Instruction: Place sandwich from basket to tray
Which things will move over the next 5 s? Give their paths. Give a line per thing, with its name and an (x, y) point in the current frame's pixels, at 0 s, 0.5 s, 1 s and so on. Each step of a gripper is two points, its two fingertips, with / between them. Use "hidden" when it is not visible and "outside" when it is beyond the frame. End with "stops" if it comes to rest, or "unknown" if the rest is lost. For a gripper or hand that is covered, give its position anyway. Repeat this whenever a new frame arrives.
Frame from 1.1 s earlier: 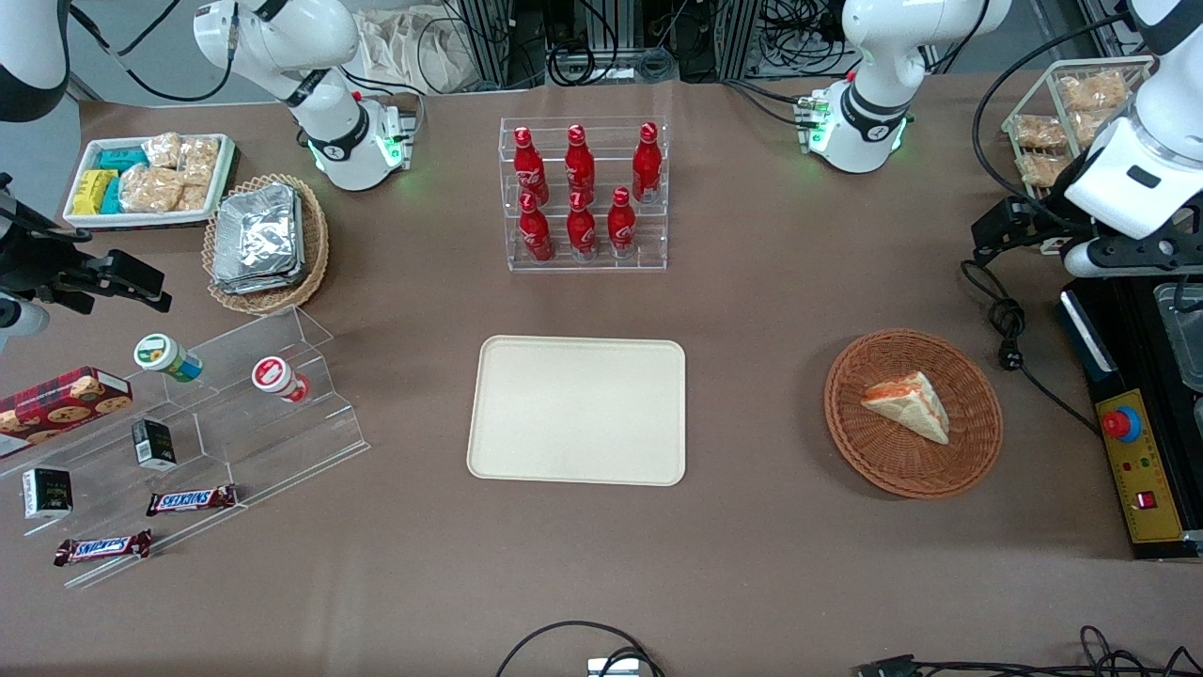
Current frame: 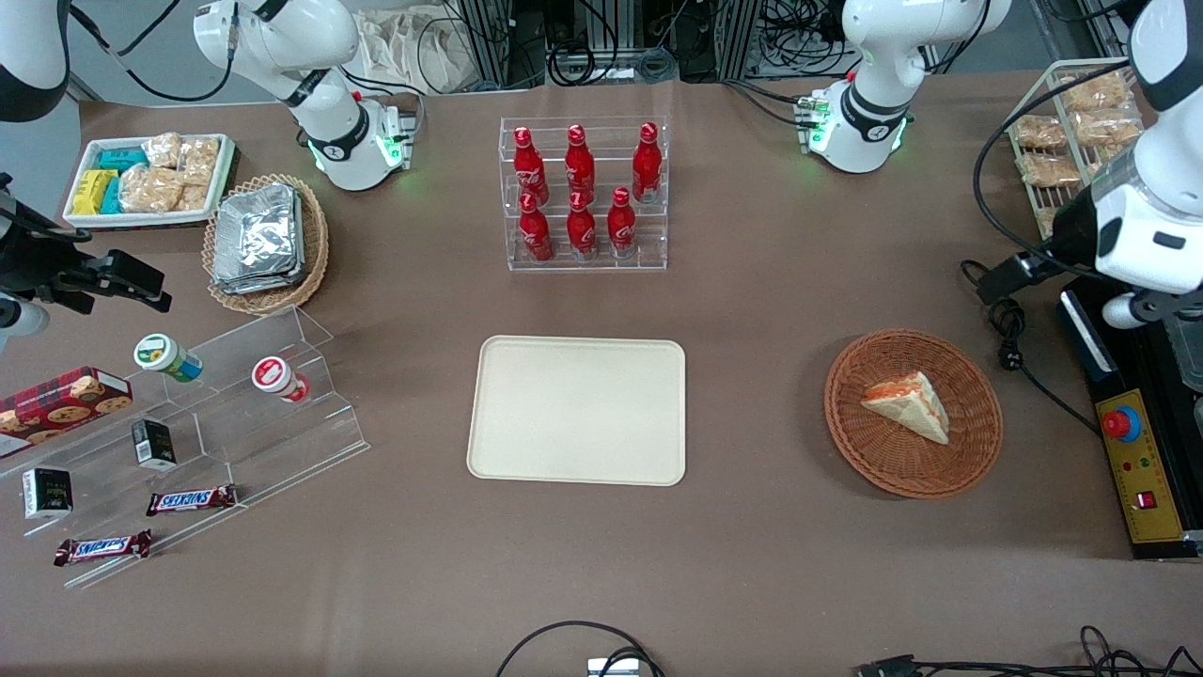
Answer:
triangular sandwich: (910, 404) (910, 404) (910, 404) (910, 404) (910, 404) (910, 408) (897, 387) (871, 343) (842, 304) (754, 352) (666, 399)
gripper: (985, 299)/(1048, 269) (980, 352)/(1014, 301) (952, 397)/(965, 344) (919, 412)/(930, 364) (906, 419)/(917, 374) (905, 407)/(910, 391) (934, 389)/(936, 380) (948, 327)/(953, 318) (822, 264)/(833, 259) (699, 299)/(710, 298) (659, 369)/(668, 369)

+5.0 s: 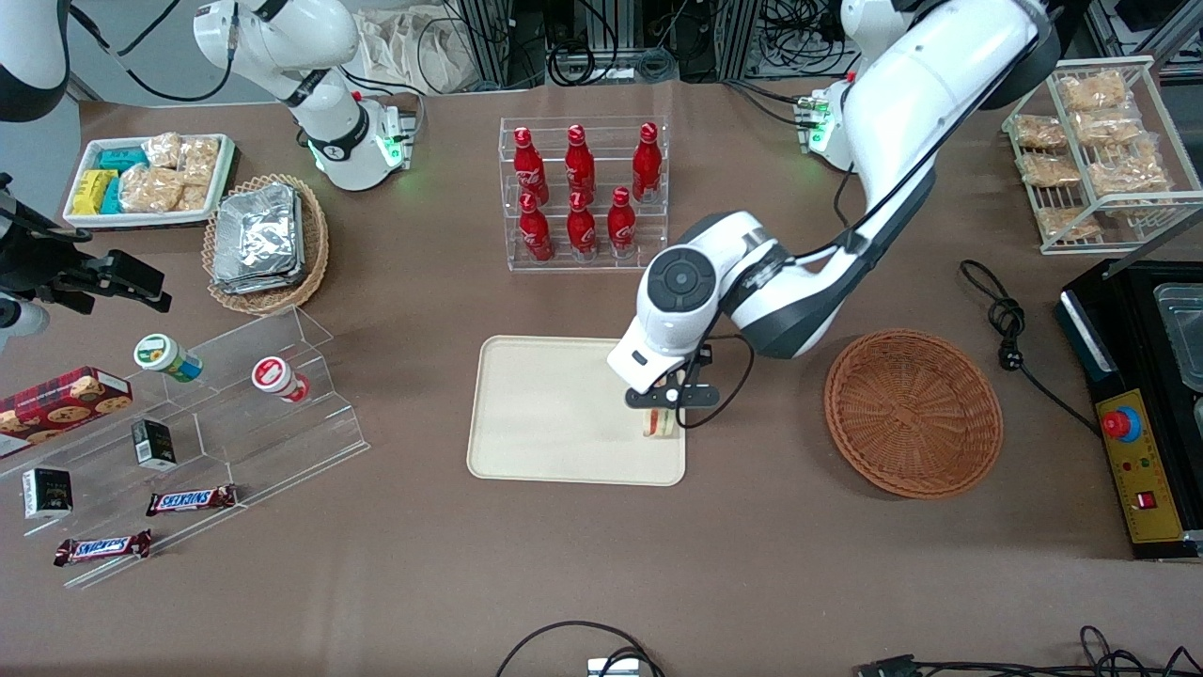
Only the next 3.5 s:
gripper: (659, 371)/(668, 371) (661, 392)/(670, 391) (637, 400)/(682, 395) (667, 393)/(725, 382) (773, 394)/(837, 381) (822, 372)/(887, 357) (845, 363)/(911, 350) (890, 328)/(959, 321)

